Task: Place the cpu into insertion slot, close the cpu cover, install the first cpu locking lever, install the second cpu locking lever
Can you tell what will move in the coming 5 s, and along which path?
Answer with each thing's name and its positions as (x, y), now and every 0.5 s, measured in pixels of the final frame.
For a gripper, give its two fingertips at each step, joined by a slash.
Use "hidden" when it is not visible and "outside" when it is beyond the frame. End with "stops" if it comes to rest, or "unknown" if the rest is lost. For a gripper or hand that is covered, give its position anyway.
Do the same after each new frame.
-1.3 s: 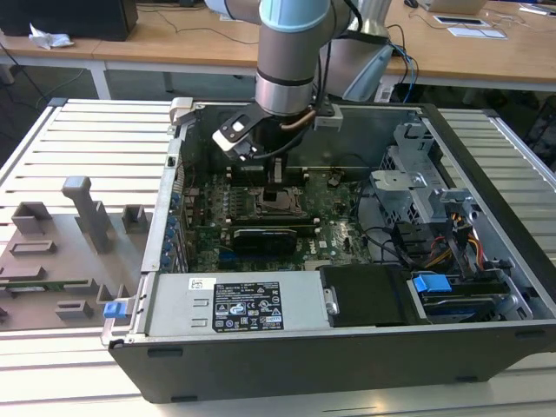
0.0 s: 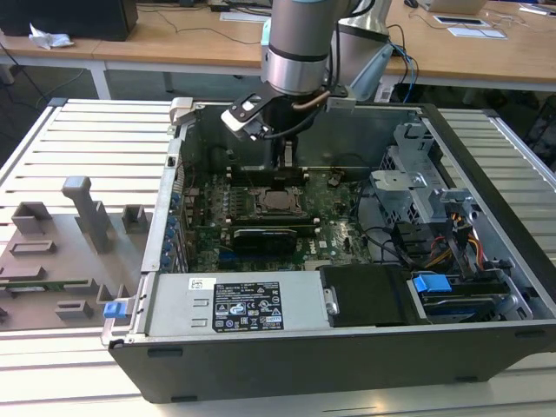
gripper: (278, 188)/(278, 188) (278, 182)/(278, 182) (279, 175)/(279, 175) (280, 170)/(280, 170) stops

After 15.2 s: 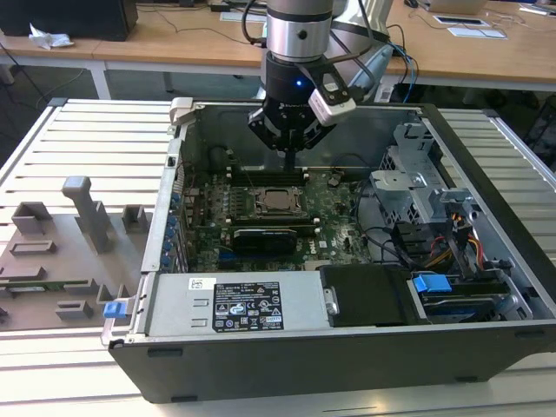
gripper: (289, 171)/(289, 171) (289, 168)/(289, 168) (288, 167)/(288, 167) (279, 167)/(278, 167) (270, 167)/(270, 167) (263, 167)/(262, 167) (257, 167)/(257, 167) (251, 167)/(250, 167) (245, 167)/(244, 167) (238, 167)/(238, 167) (231, 167)/(230, 167)

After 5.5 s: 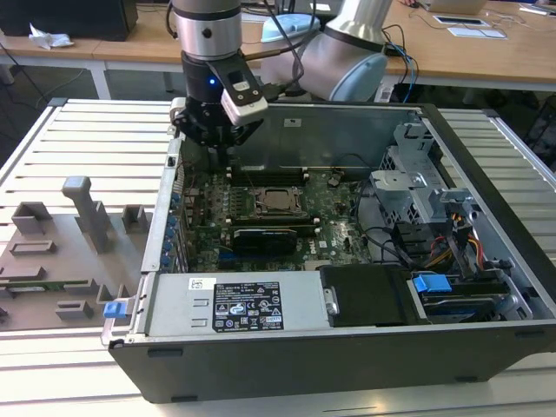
thin metal cpu locking lever: (248, 175) (248, 175) (248, 175) (248, 175) (248, 175) (249, 175) (251, 175) (253, 175) (257, 175) (261, 177) (266, 178)
gripper: (225, 167)/(225, 167) (222, 166)/(222, 166) (223, 163)/(222, 163) (225, 164)/(224, 164) (229, 163)/(229, 163) (233, 163)/(232, 163) (237, 163)/(237, 163) (244, 163)/(244, 163) (254, 163)/(254, 163) (263, 163)/(263, 163) (264, 164)/(263, 164)

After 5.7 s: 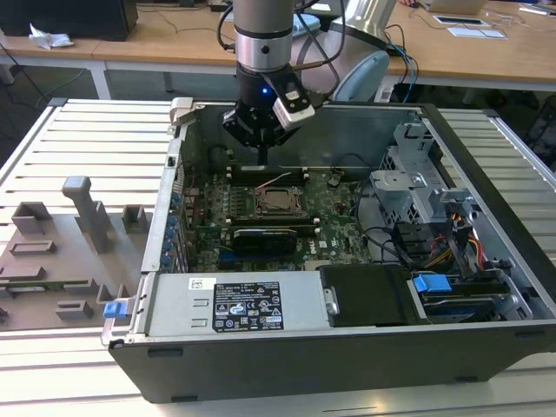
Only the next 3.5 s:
gripper: (263, 164)/(263, 165) (263, 166)/(263, 166) (263, 170)/(262, 170) (263, 171)/(262, 171) (263, 175)/(263, 175) (267, 178)/(267, 178) (270, 180)/(270, 180) (274, 182)/(274, 182)

